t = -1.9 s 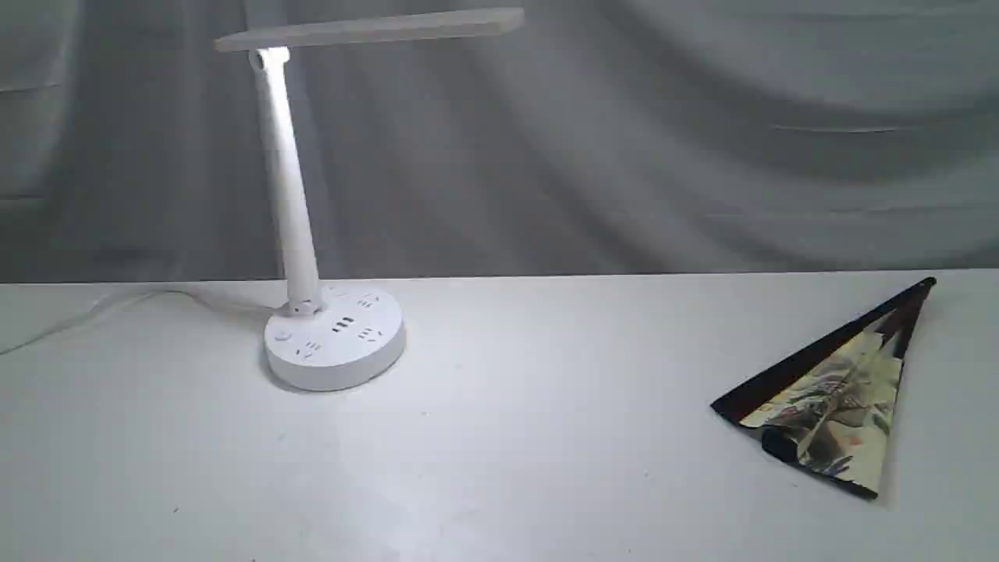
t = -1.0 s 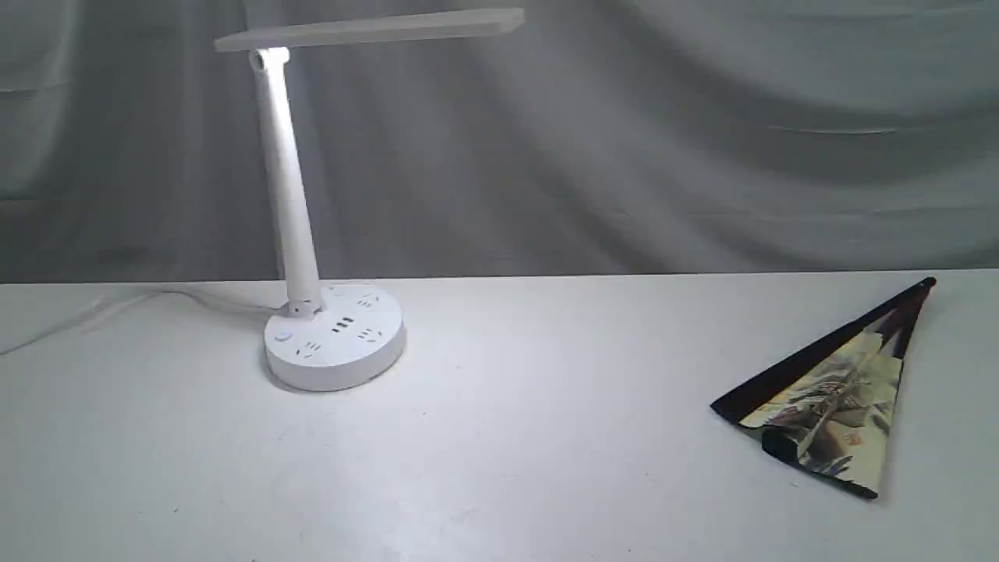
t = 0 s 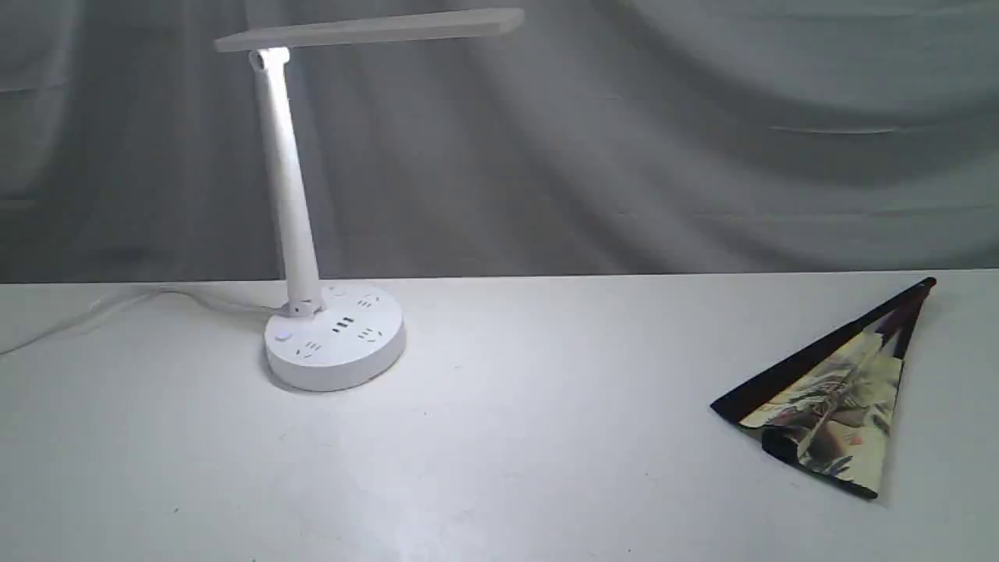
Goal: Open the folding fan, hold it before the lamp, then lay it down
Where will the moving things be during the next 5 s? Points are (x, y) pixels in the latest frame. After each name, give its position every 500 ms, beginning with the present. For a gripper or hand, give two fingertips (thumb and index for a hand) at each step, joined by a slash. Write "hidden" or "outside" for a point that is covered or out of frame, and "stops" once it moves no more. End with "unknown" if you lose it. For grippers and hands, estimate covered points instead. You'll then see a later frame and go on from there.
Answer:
robot's left gripper: outside outside outside outside outside (53, 498)/(104, 500) (148, 484)/(194, 488) (260, 504)/(305, 516) (415, 482)/(458, 503) (551, 408)/(613, 443) (673, 399)/(738, 434)
robot's right gripper: outside outside outside outside outside (980, 496)/outside (924, 475)/outside (927, 468)/outside (965, 494)/outside (971, 491)/outside outside

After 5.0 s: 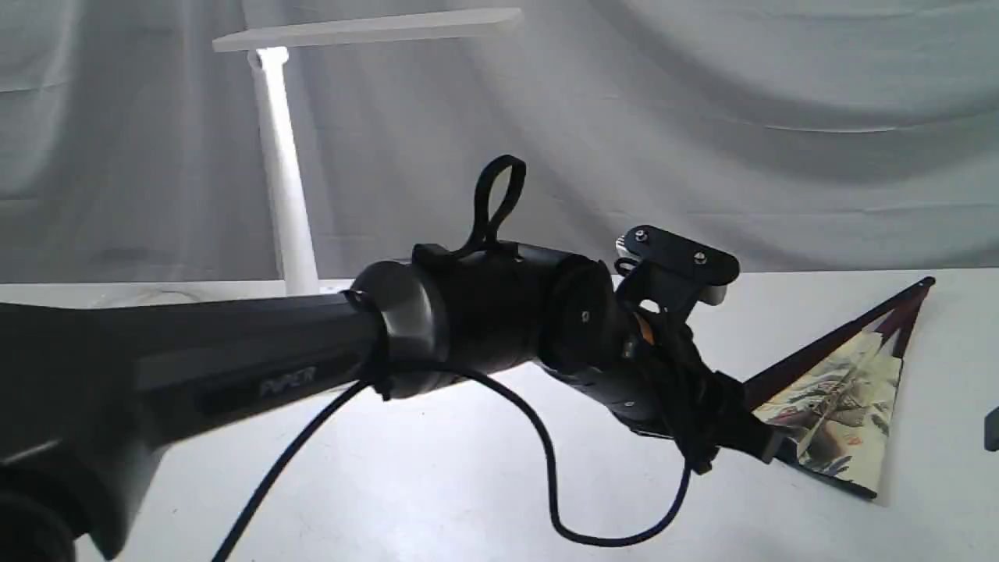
painted folding fan: (835, 397) (835, 397) (835, 397) (835, 397) (835, 397) (834, 398) (805, 410) (677, 445) (594, 471) (582, 478) (582, 478)
robot's left gripper: (673, 399)/(738, 434) (700, 350)/(768, 368) (679, 437)/(740, 464) (645, 444)/(704, 473) (620, 446)/(678, 475) (615, 427)/(675, 458) (595, 439)/(654, 473) (578, 447)/(637, 482) (541, 422)/(602, 458) (533, 388)/(600, 415) (533, 383)/(601, 405)
robot's right gripper: outside outside (945, 446)/outside (808, 367)/(865, 391) (795, 360)/(849, 385) (786, 385)/(837, 410) (740, 416)/(790, 443) (594, 456)/(645, 478) (508, 503)/(561, 533) (528, 480)/(583, 510) (601, 434)/(654, 463)

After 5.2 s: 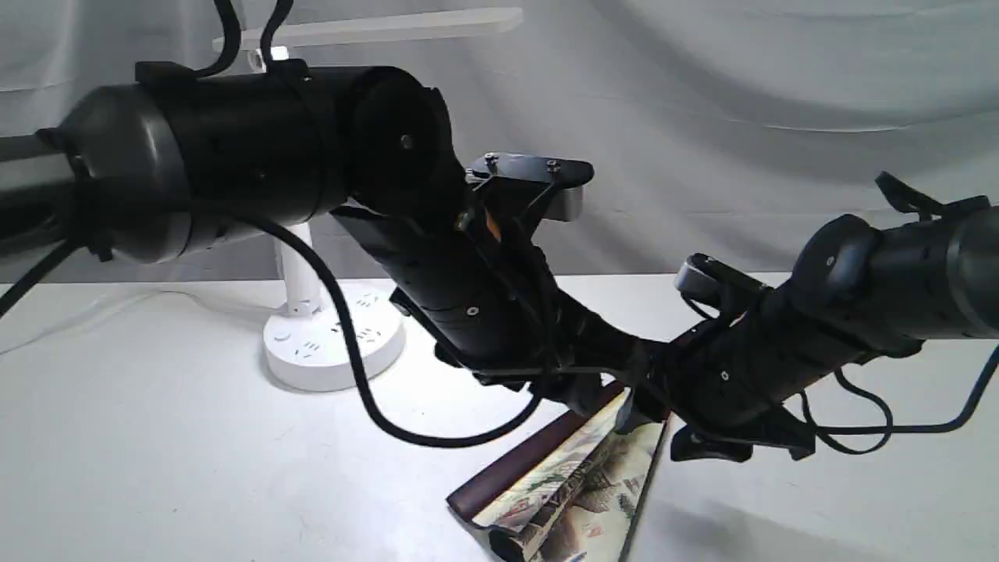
painted folding fan: (582, 478) (582, 478) (582, 478) (592, 479) (625, 486) (634, 494) (634, 496) (634, 496) (636, 494) (639, 484) (643, 478)
human hand on the left: outside outside outside outside outside outside outside (464, 138)/(458, 174) (941, 78)/(927, 101) outside outside
human hand on the right: outside outside outside outside outside outside (163, 61)/(161, 83) (318, 94)/(312, 116) outside outside outside
robot's left gripper: (533, 384)/(600, 407) (503, 407)/(570, 431) (495, 421)/(561, 446) (495, 422)/(560, 447) (505, 439)/(573, 461) (558, 498)/(626, 518) (564, 519)/(628, 540) (565, 523)/(629, 544) (567, 514)/(629, 536) (567, 462)/(628, 473) (563, 476)/(624, 490)
robot's right gripper: (619, 425)/(672, 450) (629, 333)/(683, 334) (613, 337)/(661, 329) (642, 352)/(689, 343) (727, 406)/(780, 410) (750, 408)/(805, 415) (750, 410)/(805, 417) (749, 410)/(805, 417) (750, 412)/(806, 420) (741, 408)/(798, 420) (741, 408)/(797, 420)

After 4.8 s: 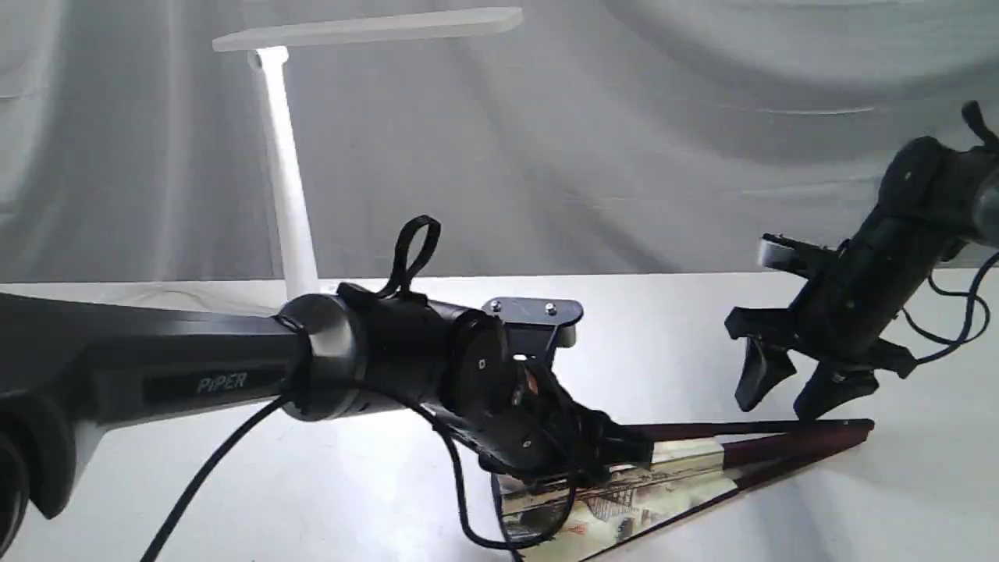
painted folding fan: (642, 478) (647, 477) (656, 473) (656, 472) (656, 471) (656, 471) (656, 470) (656, 470) (656, 471) stops
robot's left gripper: (555, 462)/(615, 471) (576, 479)/(637, 494) (574, 450)/(633, 461) (574, 443)/(634, 454) (566, 437)/(631, 448) (520, 487)/(584, 512) (509, 507)/(574, 534) (508, 509)/(573, 536) (507, 511)/(571, 538) (502, 518)/(567, 546) (501, 519)/(566, 547)
robot's right gripper: (741, 408)/(797, 420) (741, 408)/(797, 420) (741, 448)/(799, 463) (742, 433)/(801, 449) (727, 387)/(775, 401) (719, 409)/(761, 426) (714, 381)/(747, 402) (674, 424)/(706, 444) (657, 434)/(682, 451) (660, 446)/(676, 456) (654, 444)/(680, 461)

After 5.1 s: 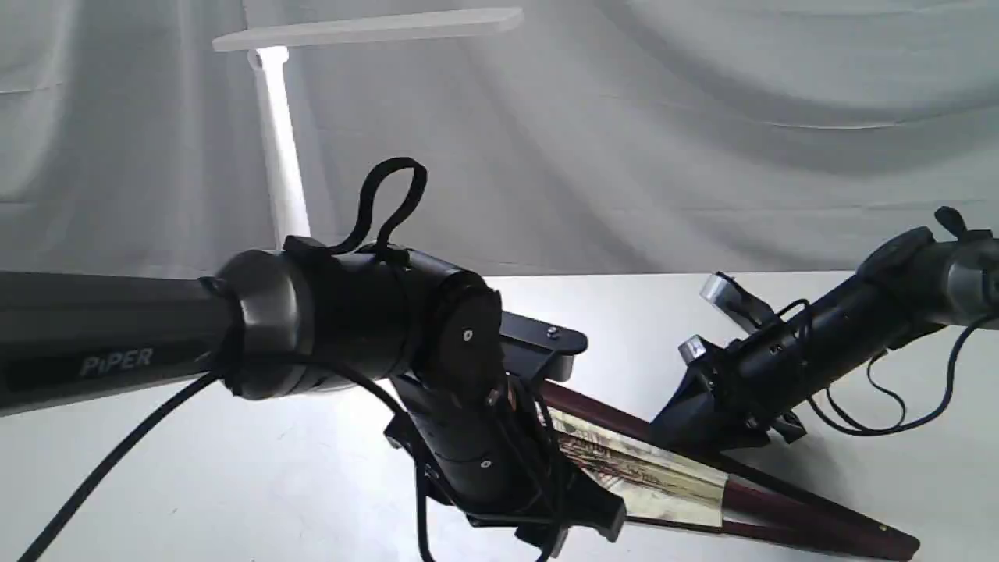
painted folding fan: (662, 476) (667, 470) (678, 417) (690, 364) (693, 362) (696, 360) (691, 347) (688, 343) stops
robot's left gripper: (501, 519)/(566, 547) (501, 518)/(566, 547) (503, 516)/(564, 550) (512, 513)/(557, 538) (507, 437)/(552, 458) (470, 373)/(515, 379) (482, 408)/(525, 380) (508, 427)/(536, 385) (527, 409)/(552, 364) (562, 435)/(564, 377) (617, 374)/(606, 316)
robot's right gripper: (655, 444)/(680, 460) (666, 445)/(678, 453) (675, 360)/(680, 363) (688, 326)/(692, 331) (705, 340)/(709, 345) (707, 325)/(710, 330) (701, 312)/(705, 317) (700, 308)/(704, 313) stops

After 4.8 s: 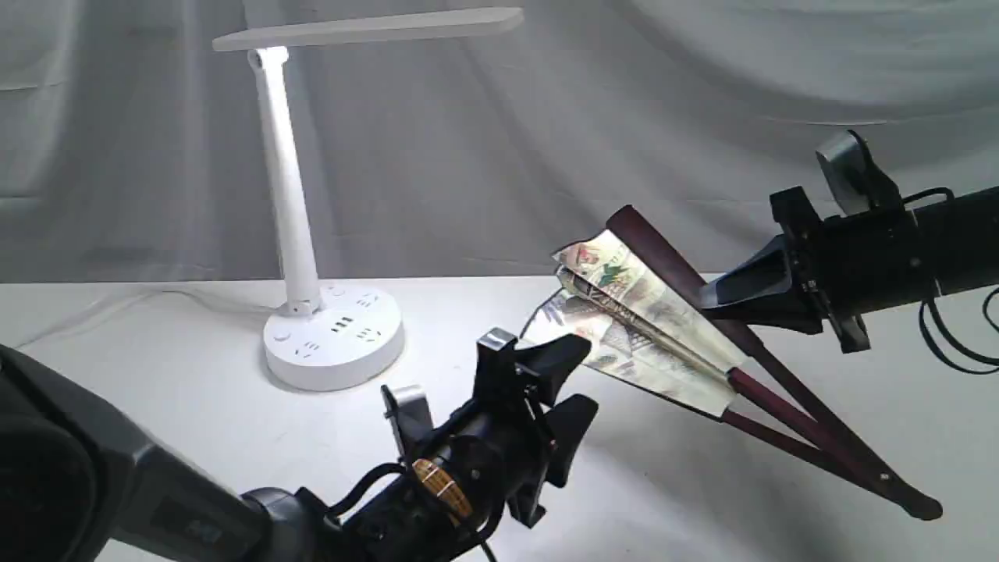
painted folding fan: (685, 340) (674, 346) (665, 350) (662, 349) (660, 339) (651, 326) (654, 329) (660, 345) (677, 347) (699, 339) (712, 334)
robot's left gripper: (596, 402)/(588, 342) (618, 399)/(607, 341) (631, 392)/(620, 334) (643, 395)/(636, 353) (630, 390)/(618, 335) (613, 358)/(612, 354) (621, 359)/(620, 356) (625, 361)/(624, 359) (631, 364)/(630, 362) (644, 376)/(644, 373) (679, 338)/(679, 335)
robot's right gripper: (699, 305)/(703, 310) (689, 306)/(692, 311) (689, 306)/(692, 311) (691, 304)/(695, 308) (691, 292)/(695, 296) (689, 282)/(692, 288) (686, 284)/(689, 289) (680, 292)/(688, 307) (673, 276)/(691, 311) (670, 278)/(691, 318) (677, 287)/(683, 300)

